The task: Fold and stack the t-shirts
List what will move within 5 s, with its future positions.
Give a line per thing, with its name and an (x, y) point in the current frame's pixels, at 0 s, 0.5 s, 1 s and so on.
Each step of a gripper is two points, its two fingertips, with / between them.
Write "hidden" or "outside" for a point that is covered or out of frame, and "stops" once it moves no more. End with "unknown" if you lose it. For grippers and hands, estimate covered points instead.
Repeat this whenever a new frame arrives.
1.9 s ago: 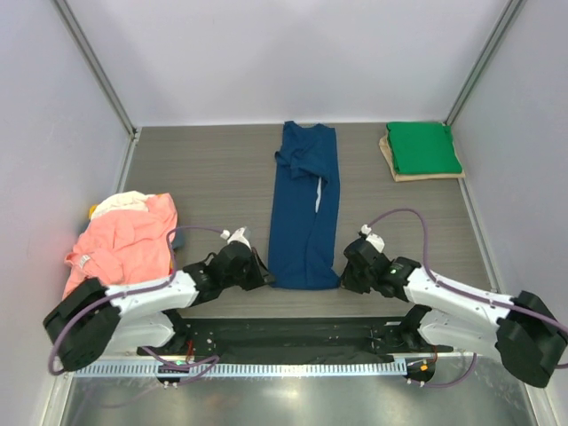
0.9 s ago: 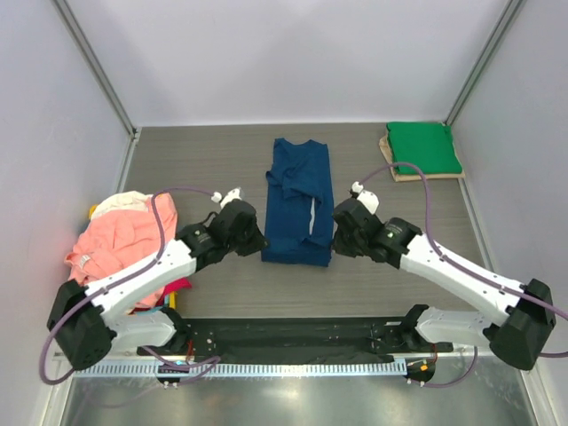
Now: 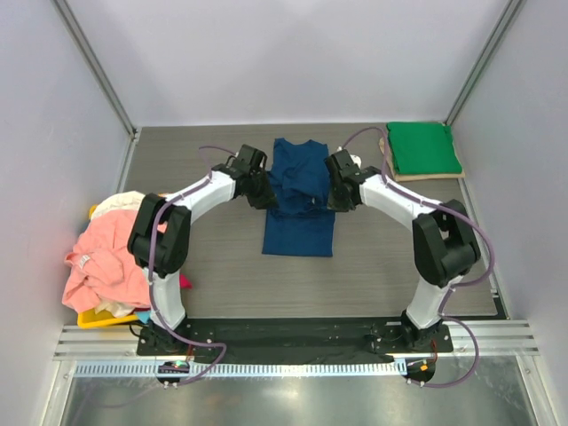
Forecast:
dark blue t-shirt: (299, 200) (299, 200) (299, 200) (299, 200) (300, 201) (300, 207) (297, 227) (293, 231) (291, 222) (290, 216) (289, 216)
robot's left gripper: (274, 206)/(277, 205) (255, 201)/(270, 192) (254, 248)/(270, 241) (266, 250)/(278, 245) (269, 250)/(272, 248) (270, 259)/(271, 259) (269, 283)/(269, 283) (254, 238)/(255, 238) (251, 200)/(252, 200) (253, 185)/(254, 185) (241, 170)/(258, 160)
robot's right gripper: (333, 209)/(335, 209) (331, 185)/(354, 191) (325, 249)/(344, 255) (328, 252)/(329, 253) (328, 253)/(329, 253) (333, 255)/(333, 255) (341, 271)/(341, 271) (335, 229)/(335, 230) (328, 197)/(328, 198) (318, 184)/(319, 184) (319, 178)/(344, 185)

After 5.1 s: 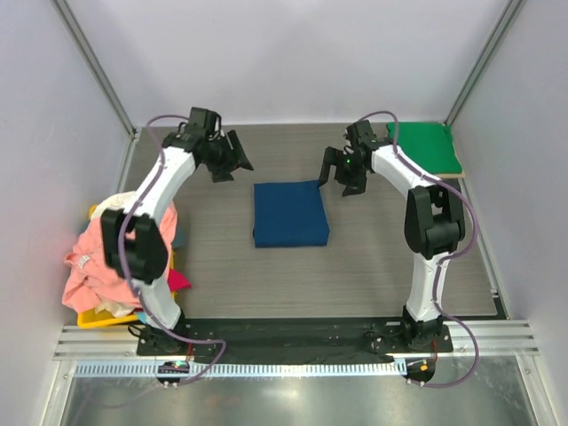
dark blue t-shirt: (289, 216) (289, 216) (282, 222) (334, 200) (379, 168) (400, 146) (413, 136) (417, 144) stops
robot's left gripper: (235, 178)/(252, 168) (207, 240)/(226, 231) (193, 249)/(216, 240) (196, 249)/(219, 241) (200, 249)/(221, 242) (203, 249)/(223, 243) (205, 250)/(225, 243) (206, 251)/(225, 244) (207, 251)/(226, 245) (206, 250)/(225, 244) (200, 247)/(221, 241)
robot's right gripper: (317, 187)/(342, 195) (302, 193)/(322, 201) (289, 210)/(289, 210) (338, 189)/(338, 189) (391, 145)/(392, 145) (408, 109)/(409, 109) (418, 111)/(419, 111) (432, 122)/(433, 122) (432, 124)/(433, 124) (434, 127)/(463, 129) (319, 146)/(350, 143)

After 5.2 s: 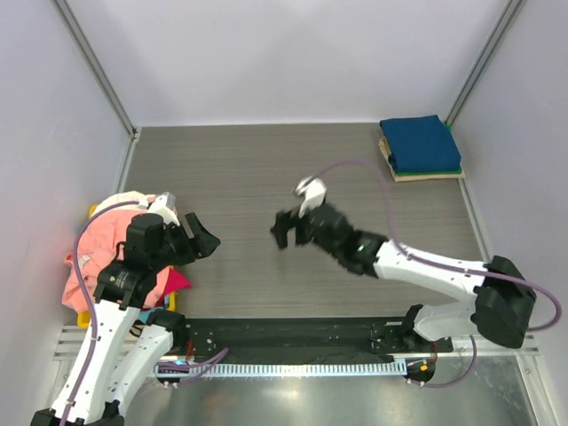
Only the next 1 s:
robot's left gripper: (197, 246)/(218, 239) (183, 245)/(206, 235) (178, 245)/(201, 234)
robot's right gripper: (272, 227)/(300, 214) (281, 291)/(309, 276) (284, 292)/(309, 279)

